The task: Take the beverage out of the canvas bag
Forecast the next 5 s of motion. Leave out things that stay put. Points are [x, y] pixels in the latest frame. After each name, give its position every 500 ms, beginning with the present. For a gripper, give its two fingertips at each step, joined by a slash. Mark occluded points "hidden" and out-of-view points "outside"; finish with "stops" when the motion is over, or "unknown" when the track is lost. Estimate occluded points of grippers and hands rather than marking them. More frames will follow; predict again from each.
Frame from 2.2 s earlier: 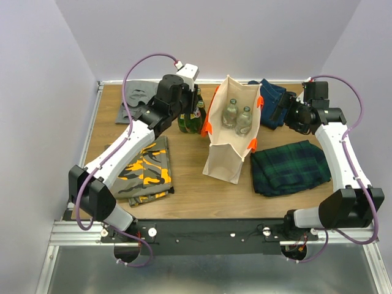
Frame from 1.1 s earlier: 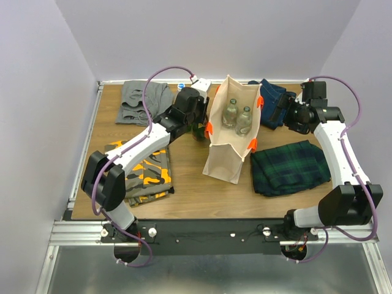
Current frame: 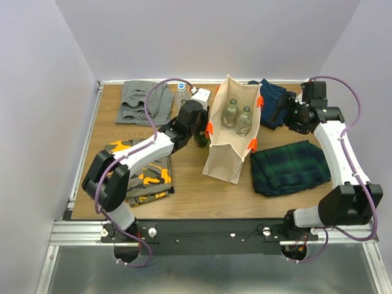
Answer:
robot's left gripper: [200, 116]/[206, 118] [200, 116]/[206, 118] [199, 116]/[205, 118] [198, 116]/[205, 118] [199, 117]/[205, 119] [199, 113]/[206, 114] [198, 110]/[208, 113] [192, 105]/[209, 108] [187, 93]/[208, 97] [200, 77]/[222, 85] [222, 85]/[240, 97]

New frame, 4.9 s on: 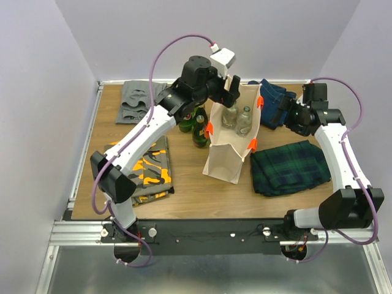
robot's left gripper: [220, 82]/[239, 94] [231, 92]/[247, 104] [237, 102]/[252, 113] [240, 103]/[254, 113] [242, 107]/[254, 115] [244, 107]/[256, 114] [243, 109]/[254, 115] stops

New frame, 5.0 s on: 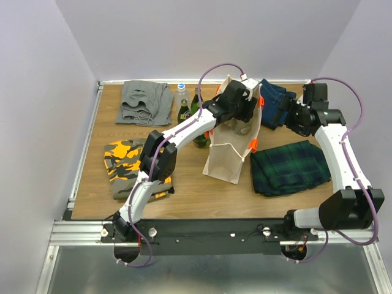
clear glass bottle: [244, 122] [244, 122] [244, 122] [244, 122] [244, 122] [244, 123] [242, 125] [241, 127] [240, 123] [239, 118] [237, 113]
robot's left gripper: [241, 110]/[252, 116] [243, 108]/[253, 113] [244, 109]/[253, 113] [244, 109]/[253, 114] [245, 109]/[250, 112] [245, 110]/[250, 112] [243, 112]/[248, 115] [241, 114]/[247, 117] [242, 109]/[247, 112] [241, 103]/[247, 106] [241, 97]/[246, 101]

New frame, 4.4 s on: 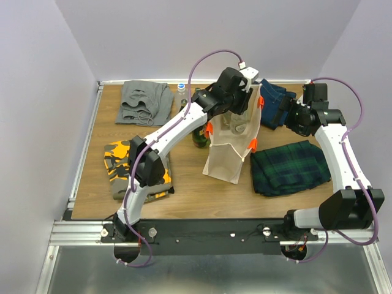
clear glass bottle: [239, 119] [237, 114] [235, 109] [218, 106] [188, 108] [172, 119] [177, 123] [181, 129] [184, 130] stops
robot's left gripper: [242, 104]/[247, 107] [241, 99]/[246, 102] [237, 90]/[243, 94] [222, 82]/[229, 87] [190, 83]/[198, 87] [170, 101]/[177, 102] [174, 107]/[180, 108] [178, 113]/[184, 113] [180, 114]/[187, 115] stops

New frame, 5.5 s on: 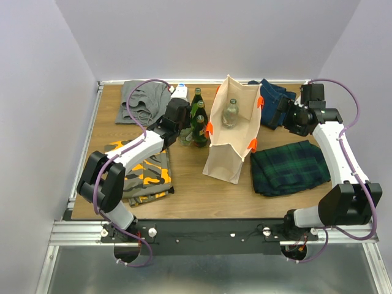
robot's left gripper: [181, 116]/[188, 116] [180, 109]/[189, 109] [194, 64]/[214, 69] [230, 85]/[245, 94] [233, 94]/[246, 101] [231, 98]/[244, 105] [227, 94]/[241, 100] [226, 97]/[239, 103] [226, 101]/[238, 106] [228, 102]/[236, 105] [231, 102]/[236, 104]

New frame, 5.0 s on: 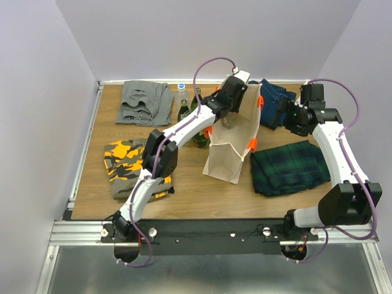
clear glass bottle: [230, 114] [230, 116] [228, 119] [228, 119] [229, 119] [231, 120] [233, 121] [235, 118] [234, 115] [233, 110] [231, 105]
robot's left gripper: [231, 102]/[236, 104] [231, 102]/[236, 105] [229, 104]/[235, 107] [229, 105]/[234, 108] [231, 105]/[236, 108] [233, 104]/[238, 107] [235, 104]/[240, 108] [237, 102]/[242, 105] [236, 98]/[241, 102] [235, 93]/[240, 97] [231, 87]/[236, 91]

